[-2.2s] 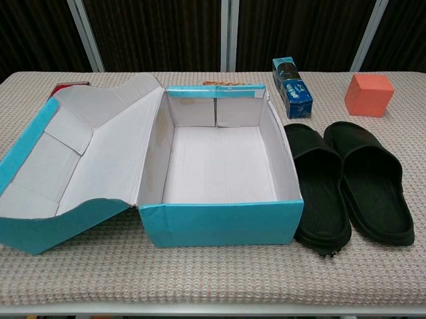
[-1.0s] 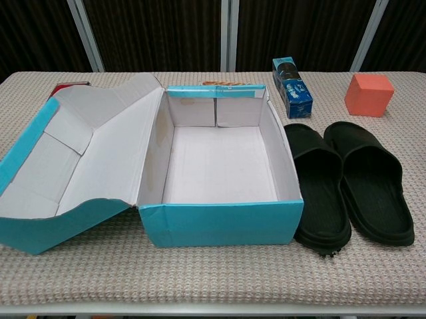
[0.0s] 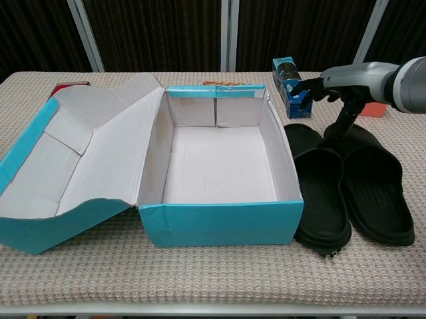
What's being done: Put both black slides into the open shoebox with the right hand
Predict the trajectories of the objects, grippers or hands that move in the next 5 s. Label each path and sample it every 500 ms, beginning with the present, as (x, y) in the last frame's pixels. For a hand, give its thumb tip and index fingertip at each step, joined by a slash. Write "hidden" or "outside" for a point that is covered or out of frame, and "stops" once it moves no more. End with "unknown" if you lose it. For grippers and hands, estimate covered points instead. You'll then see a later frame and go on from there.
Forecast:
black slide sandal: (317, 188) (317, 188) (317, 188) (317, 188) (322, 177) (347, 137) (331, 107) (250, 111) (192, 123) (169, 133) (167, 138)
right robot hand: (322, 146)/(291, 94) (326, 152)/(293, 111) (313, 153)/(281, 114) (311, 151)/(285, 127) (318, 136)/(291, 123) (345, 86)/(311, 75) (335, 52)/(300, 38) (265, 64)/(239, 41) (210, 82)/(190, 56) (188, 97)/(169, 72) (187, 107)/(168, 82)

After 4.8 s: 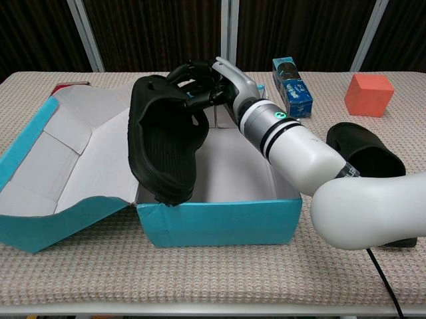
black slide sandal: (166, 138) (170, 138) (179, 145) (179, 149) (182, 154) (182, 155) (182, 155) (183, 156) (184, 163) stops
right robot hand: (184, 105)/(166, 80) (191, 110)/(172, 85) (193, 123)/(175, 95) (189, 128)/(167, 86) (178, 128)/(172, 61) (165, 106)/(165, 27) (161, 103)/(153, 33) (158, 148)/(146, 82) (170, 182)/(152, 112) (167, 136)/(148, 62) (278, 107)/(252, 29)

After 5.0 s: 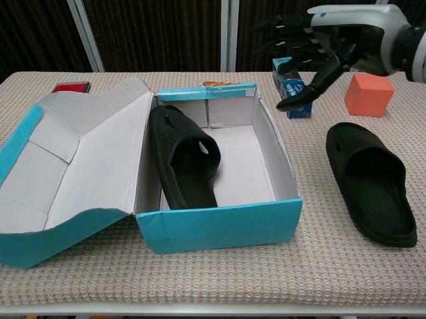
black slide sandal: (373, 185) (373, 185) (373, 185) (373, 185) (376, 192) (377, 182) (370, 126) (343, 74) (290, 97) (254, 115) (239, 122)
right robot hand: (278, 107)/(252, 29) (390, 145)/(355, 85) (392, 162)/(354, 107) (381, 166)/(340, 116) (377, 159)/(343, 128) (381, 145)/(348, 118) (386, 83)/(352, 61) (366, 25)/(332, 7) (317, 56)/(281, 25) (281, 77)/(244, 42) (265, 87)/(227, 53)

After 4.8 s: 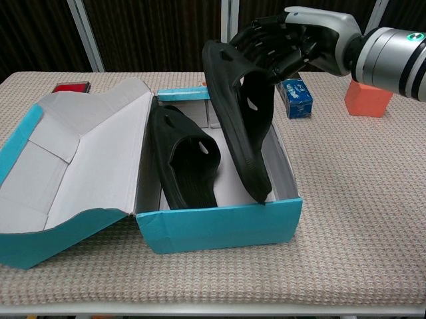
black slide sandal: (241, 116) (236, 132) (238, 149) (244, 153) (248, 156) (246, 158) (246, 159) (246, 160) (242, 159) stops
right robot hand: (268, 80)/(230, 45) (260, 99)/(223, 64) (262, 121)/(222, 88) (266, 128)/(231, 97) (259, 124)/(229, 67) (252, 112)/(226, 46) (226, 128)/(203, 63) (222, 138)/(200, 74) (262, 64)/(228, 10) outside outside

